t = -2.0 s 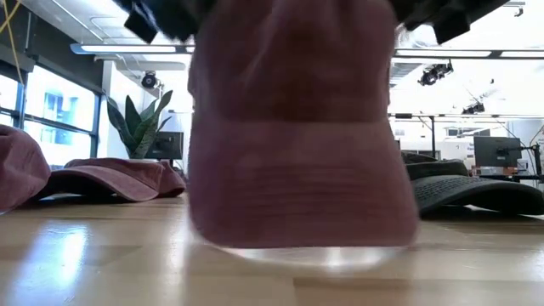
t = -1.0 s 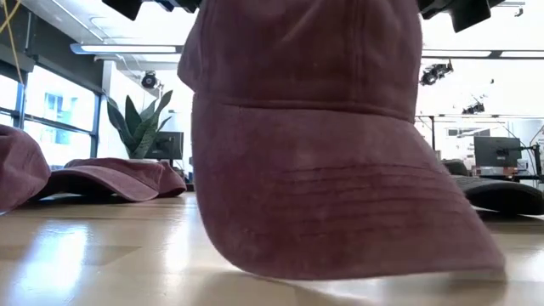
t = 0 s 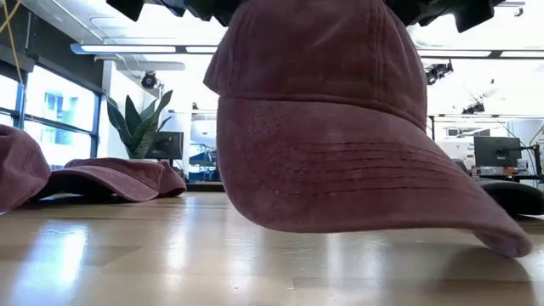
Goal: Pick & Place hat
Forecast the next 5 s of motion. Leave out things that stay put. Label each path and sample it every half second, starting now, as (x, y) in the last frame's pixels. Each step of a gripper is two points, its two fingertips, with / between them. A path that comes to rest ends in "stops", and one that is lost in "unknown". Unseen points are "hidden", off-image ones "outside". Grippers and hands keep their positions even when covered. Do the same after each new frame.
maroon baseball cap: (338, 119) (342, 123) (439, 63) (537, 3) hidden hidden hidden hidden hidden hidden hidden
robot's left gripper: outside outside (223, 50)/(207, 27) (231, 68)/(220, 54) (233, 70)/(223, 56) (235, 68)/(225, 55) (235, 68)/(225, 55) (236, 67)/(226, 54) (237, 66)/(228, 52) (237, 66)/(227, 52) (239, 70)/(230, 58)
robot's right gripper: (340, 0)/(309, 39) (324, 35)/(321, 38) outside outside outside outside outside outside outside outside (427, 44)/(415, 57)

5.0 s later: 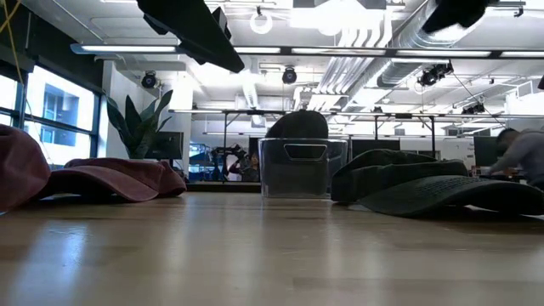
dark gray baseball cap: (427, 184) (427, 185) (428, 185) (354, 130) (324, 112) (338, 146) (302, 169) (292, 173) (289, 175) (278, 187) (291, 196)
robot's left gripper: (239, 70)/(230, 58) (223, 84)/(214, 74) (223, 84)/(214, 74) (221, 58)/(213, 48) (238, 22)/(231, 18) (237, 15)/(229, 7) (219, 21)/(205, 9) (210, 62)/(197, 53) (241, 45)/(233, 33) (278, 66)/(273, 56) (299, 116)/(295, 109)
robot's right gripper: (427, 44)/(415, 57) (399, 161)/(386, 153) (403, 200)/(395, 194) (360, 94)/(359, 95) (332, 61)/(330, 65) (333, 49)/(328, 56) (314, 94)/(298, 122) (380, 158)/(351, 187) (375, 121)/(332, 152) (370, 150)/(340, 167) (403, 169)/(400, 170)

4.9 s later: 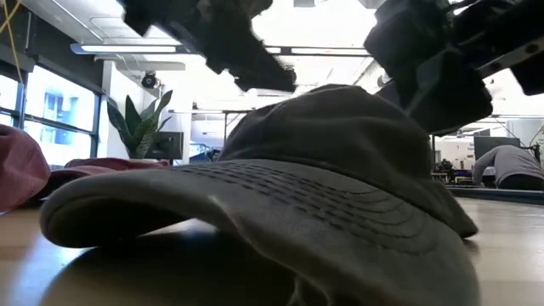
dark gray baseball cap: (291, 196) (293, 197) (374, 187) (374, 205) (374, 206) (411, 168) (332, 164) (271, 178) (272, 181) (275, 185) (256, 183)
robot's left gripper: (293, 94)/(289, 86) (322, 168)/(312, 157) (260, 113)/(225, 87) (275, 129)/(255, 115) (303, 147)/(294, 129) (303, 64)/(283, 35) (270, 105)/(269, 102) (249, 111)/(248, 110) (250, 109)/(249, 108) (245, 110)/(243, 109) (90, 108)/(83, 105)
robot's right gripper: (397, 168)/(389, 170) (404, 153)/(402, 154) (407, 172)/(405, 173) (373, 183)/(372, 183) (374, 180)/(372, 181) (391, 178)/(390, 178) (351, 143)/(349, 144) (355, 139)/(349, 143) (403, 197)/(355, 215) (409, 204)/(394, 209) (364, 197)/(363, 197)

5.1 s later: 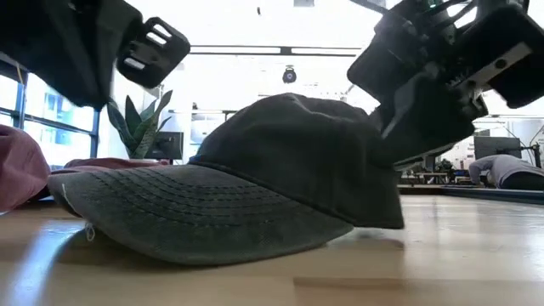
dark gray baseball cap: (251, 183) (253, 185) (273, 185) (291, 168) (259, 119) (327, 155) (374, 183) (374, 183) (374, 202) (361, 202) (370, 195)
robot's left gripper: (105, 111)/(98, 109) (143, 115)/(138, 114) (150, 135)/(145, 134) (148, 171)/(144, 172) (190, 150)/(188, 151) (270, 163)/(269, 162) (244, 127)/(243, 126) (259, 173)/(255, 171) (292, 146)/(237, 107) (282, 99)/(218, 43) (261, 104)/(199, 50)
robot's right gripper: (370, 194)/(365, 196) (411, 250)/(359, 249) (361, 214)/(357, 215) (403, 201)/(401, 202) (403, 104)/(401, 105) (440, 148)/(435, 150) (426, 203)/(404, 212) (425, 189)/(396, 201) (425, 182)/(395, 194) (386, 145)/(354, 162) (427, 109)/(372, 141)

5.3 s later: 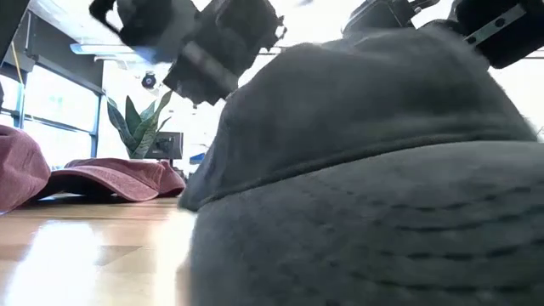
dark gray baseball cap: (378, 187) (374, 180) (408, 153) (410, 153) (412, 153) (407, 150) (386, 144) (376, 144) (379, 149) (381, 155) (382, 162)
robot's left gripper: (264, 115)/(185, 48) (303, 150)/(243, 96) (297, 84)/(201, 4) (318, 191)/(264, 126) (273, 85)/(193, 22) (273, 18)/outside outside (304, 30)/(291, 17) outside outside outside
robot's right gripper: (411, 110)/(396, 119) (401, 95)/(394, 99) (438, 58)/(428, 64) (422, 90)/(398, 106) (471, 125)/(456, 134) (516, 70)/(466, 98) outside (490, 54)/(422, 84) outside (483, 57)/(426, 84) (369, 43)/(340, 69)

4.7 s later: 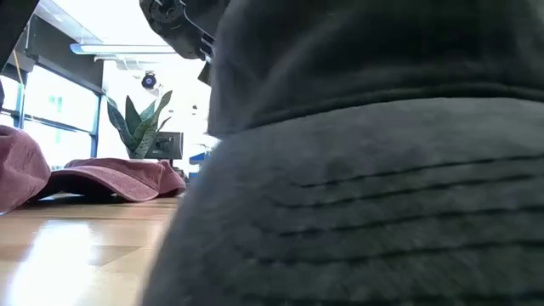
dark gray baseball cap: (382, 157) (382, 166) (382, 174) (386, 157) (389, 140) (338, 95) (306, 109) (303, 122) (301, 136) (298, 147) (296, 149)
robot's left gripper: outside (314, 20)/(303, 6) (334, 56)/(326, 44) (300, 84)/(295, 73) (244, 129)/(240, 124) (231, 152)/(227, 149) (235, 143)/(231, 140) (232, 146)/(227, 143) stops
robot's right gripper: (458, 16)/(403, 48) (378, 23)/(339, 59) (343, 42)/(316, 77) (330, 76)/(326, 83) (355, 38)/(352, 42) (327, 24)/(327, 24) (294, 56)/(294, 55) (287, 113)/(286, 112) (288, 119)/(286, 111) (303, 96)/(303, 92) (327, 141)/(327, 139)

